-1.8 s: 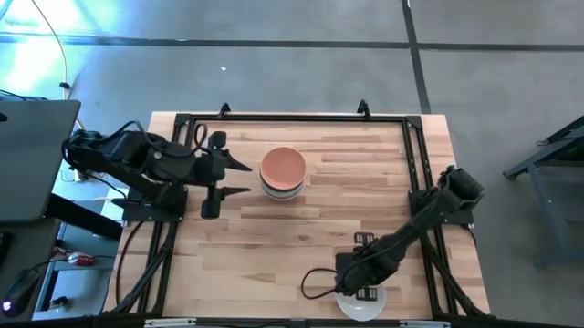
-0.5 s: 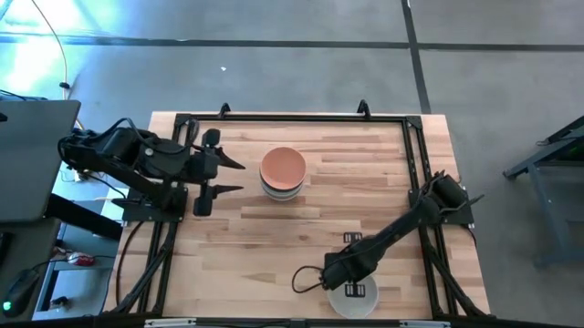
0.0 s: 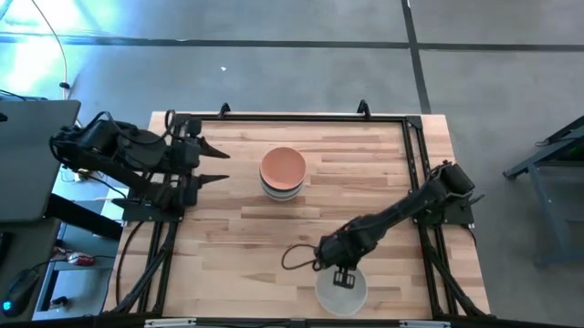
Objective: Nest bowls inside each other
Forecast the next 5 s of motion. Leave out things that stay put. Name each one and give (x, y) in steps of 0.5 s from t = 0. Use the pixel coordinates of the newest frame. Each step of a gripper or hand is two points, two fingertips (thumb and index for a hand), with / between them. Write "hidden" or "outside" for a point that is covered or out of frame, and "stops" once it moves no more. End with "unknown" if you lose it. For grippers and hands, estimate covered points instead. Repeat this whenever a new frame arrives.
white bowl: (341, 290) (317, 267) (300, 236) (295, 199) (301, 163) (305, 146) (299, 143) (292, 147) (288, 148) (286, 154) (284, 160)
robot's left gripper: (231, 159)/(230, 177) (212, 145)/(212, 163) (207, 141)/(207, 158) (207, 139)/(207, 157) stops
robot's right gripper: (344, 265)/(344, 265) (323, 247)/(323, 247) (311, 222)/(311, 222) (307, 194)/(307, 194) (317, 158)/(317, 158) (320, 147)/(320, 147) (315, 136)/(315, 136) (314, 147)/(314, 147) (307, 147)/(307, 147) (305, 152)/(305, 152) (303, 155)/(303, 155)

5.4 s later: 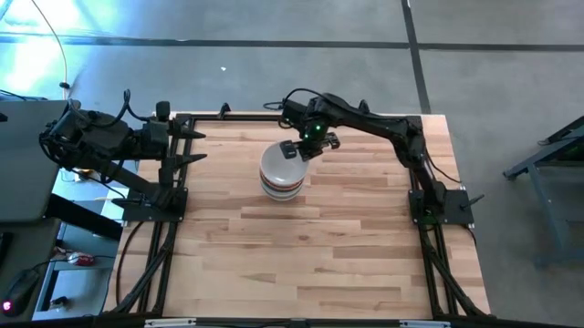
robot's left gripper: (206, 137)/(208, 155) (206, 140)/(207, 157) (206, 140)/(207, 157) (207, 140)/(208, 157) (210, 144)/(212, 160) (222, 150)/(224, 167) (223, 129)/(225, 149) (200, 96)/(205, 115) (180, 88)/(186, 108) (201, 102)/(202, 118) (200, 108)/(197, 125)
robot's right gripper: (304, 160)/(304, 160) (298, 164)/(298, 164) (289, 163)/(296, 161) (287, 159)/(296, 156) (288, 156)/(296, 153) (292, 144)/(297, 136) (317, 135)/(316, 122) (354, 110)/(354, 95) (389, 104)/(388, 87) (397, 90)/(397, 76) (405, 87)/(403, 74)

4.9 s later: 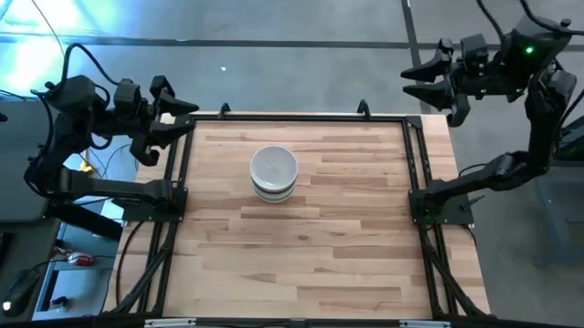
robot's left gripper: (201, 107)/(198, 124) (205, 116)/(201, 132) (213, 119)/(209, 135) (211, 113)/(207, 130) (210, 111)/(206, 128) (214, 111)/(212, 126) (213, 110)/(212, 126) (215, 109)/(213, 125) (232, 126)/(232, 139) (232, 131)/(233, 144) (236, 136)/(238, 151)
robot's right gripper: (402, 89)/(400, 76) (413, 89)/(412, 78) (407, 97)/(408, 87) (424, 90)/(423, 78) (426, 79)/(426, 68) (424, 91)/(429, 83) (423, 116)/(426, 105) (403, 132)/(406, 123) (387, 143)/(390, 136) (377, 149)/(380, 140) (376, 152)/(379, 143)

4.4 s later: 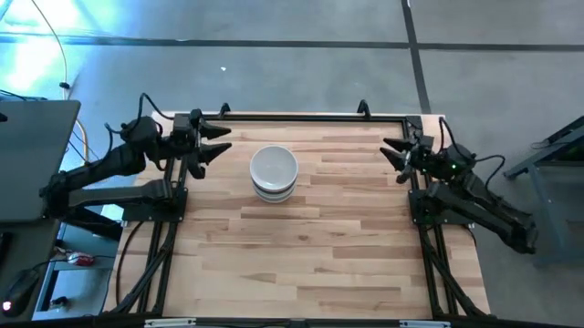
robot's left gripper: (231, 130)/(232, 143) (235, 135)/(237, 150) (233, 139)/(235, 153) (232, 140)/(234, 152) (227, 136)/(232, 147) (237, 145)/(240, 156) (251, 157)/(253, 169) (247, 160)/(249, 172) (246, 169)/(247, 181) (243, 176)/(242, 189) (235, 173)/(235, 185)
robot's right gripper: (379, 147)/(382, 139) (376, 153)/(379, 143) (378, 152)/(381, 142) (377, 152)/(380, 142) (374, 154)/(377, 145) (367, 173)/(368, 162) (364, 189)/(362, 179) (365, 194)/(362, 184) stops

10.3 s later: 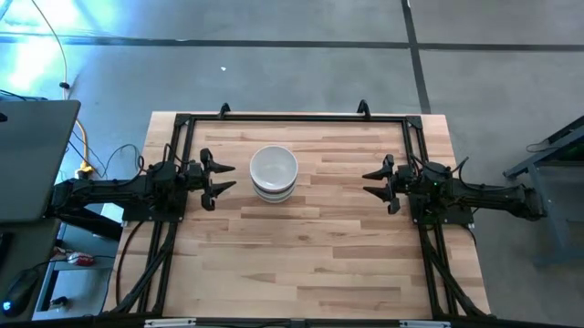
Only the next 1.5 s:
human hand: outside (2, 290)/(27, 270) (0, 295)/(13, 283) (0, 296)/(11, 284)

